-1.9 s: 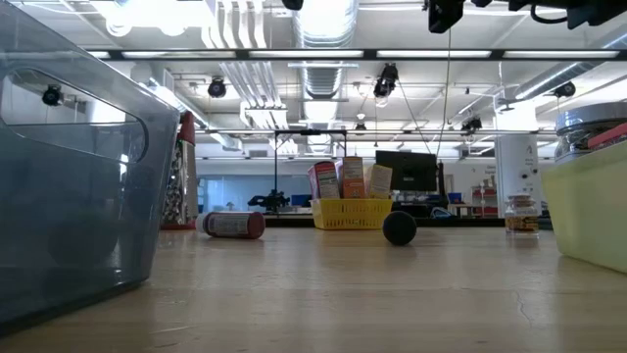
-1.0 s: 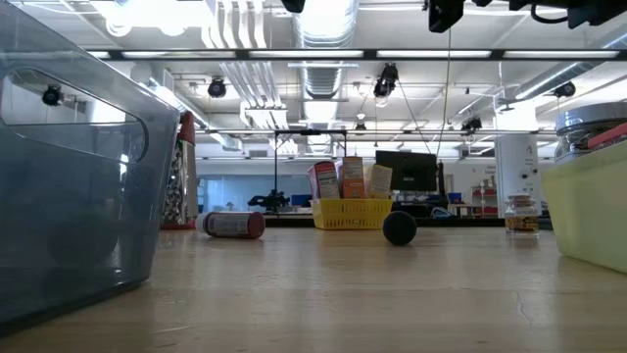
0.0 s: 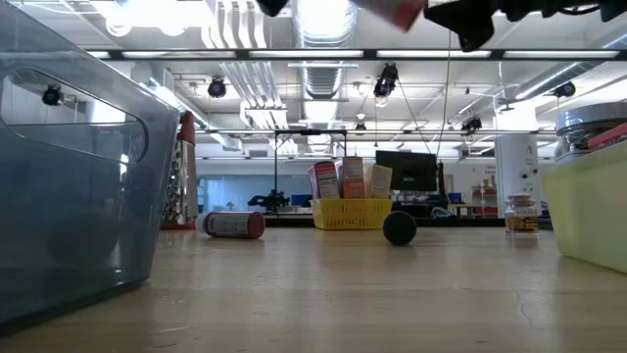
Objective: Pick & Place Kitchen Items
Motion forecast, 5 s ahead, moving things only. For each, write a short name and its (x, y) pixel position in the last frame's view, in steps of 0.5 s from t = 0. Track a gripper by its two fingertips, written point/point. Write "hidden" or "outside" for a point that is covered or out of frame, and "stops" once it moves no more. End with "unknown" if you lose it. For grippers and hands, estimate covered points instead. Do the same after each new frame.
white and red canister: (386, 2) (266, 4) (159, 14) (82, 37) (32, 91) (6, 79) hidden hidden hidden hidden hidden
robot's left gripper: outside outside outside outside (68, 27)/outside (12, 46)/outside outside outside outside outside outside
robot's right gripper: outside/(423, 12) outside/(453, 17) outside/(496, 10) outside stops

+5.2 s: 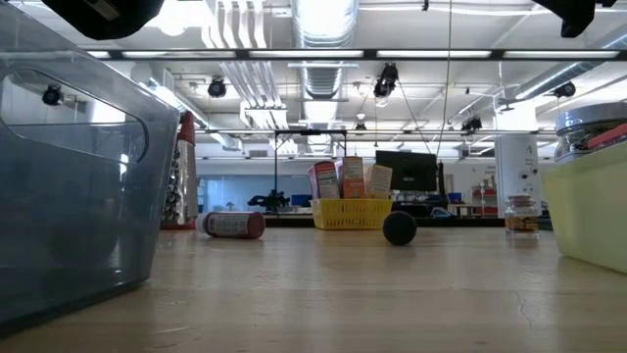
robot's left gripper: outside outside outside outside outside (283, 36)/(285, 30) (282, 49)/(286, 47) stops
robot's right gripper: outside outside outside outside outside outside outside outside (516, 50)/(521, 67) (525, 95)/(533, 102) (511, 131)/(523, 133)

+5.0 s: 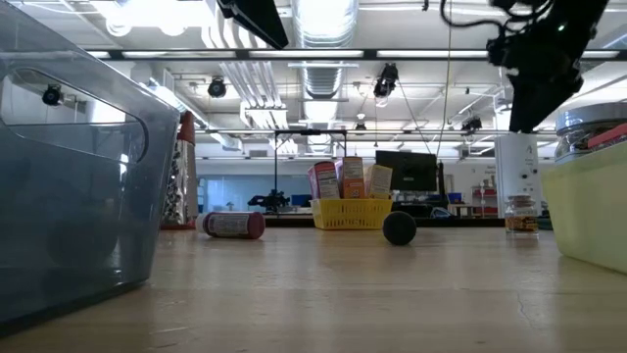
small glass jar with orange label: (521, 216) (521, 216) (521, 216) (521, 216) (521, 216) (521, 216) (521, 216) (522, 216) (524, 215) (524, 209) (500, 155)
robot's right gripper: (511, 131)/(523, 133) (512, 164)/(520, 164) (510, 188)/(517, 187) (516, 217)/(519, 214) (512, 220)/(514, 218) (512, 220)/(515, 217) (514, 219)/(516, 217) (514, 219)/(517, 217) (514, 219)/(517, 216) (517, 212)/(519, 213) (499, 158)/(496, 166)

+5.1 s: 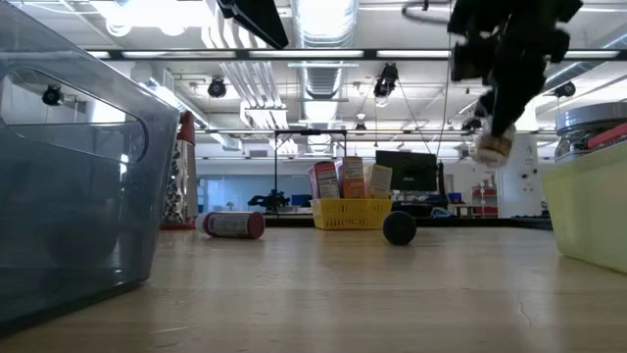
small glass jar with orange label: (495, 142) (487, 24) (544, 36) hidden hidden hidden hidden hidden hidden hidden hidden
robot's right gripper: (492, 138)/(487, 148) (501, 11)/(471, 36) (563, 20)/(503, 33) outside/(607, 7) outside outside outside outside outside outside outside

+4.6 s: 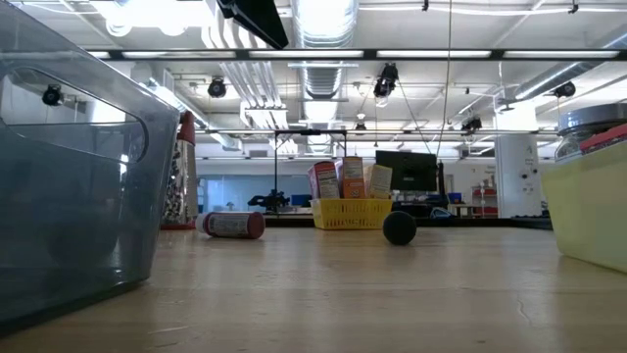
robot's right gripper: outside outside (468, 47)/(468, 47) (422, 103)/(422, 103) (402, 119)/(402, 119) (405, 153)/(406, 153) (386, 156)/(418, 167) (376, 195)/(425, 208) (377, 232)/(426, 240) (375, 234)/(417, 241) (383, 249)/(423, 255)

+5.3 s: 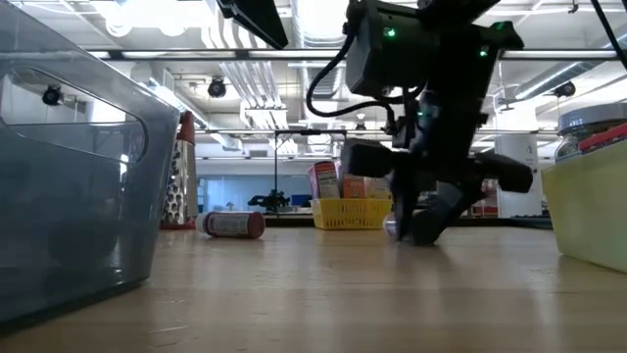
dark squeeze bottle with red tip: (412, 227) (443, 169) (466, 99) (483, 73) (491, 68) (469, 33) (422, 25) (379, 20) (369, 21) (369, 27) (365, 31)
robot's left gripper: (282, 50)/(286, 47) (282, 50)/(286, 47) (282, 50)/(286, 47) (289, 45)/(294, 41) (299, 49)/(304, 38) (354, 24)/(353, 5) (353, 20)/(352, 0) (352, 26)/(351, 8) (352, 29)/(349, 5) (348, 16)/outside (346, 31)/(345, 13)
robot's right gripper: (399, 237)/(424, 239) (447, 186)/(464, 184) (484, 101)/(487, 107) (512, 75)/(501, 81) (523, 89)/(507, 92) (516, 55)/(500, 65) (445, 46)/(437, 55) (395, 34)/(390, 43) (385, 38)/(382, 46) (390, 43)/(386, 51) (385, 43)/(382, 51)

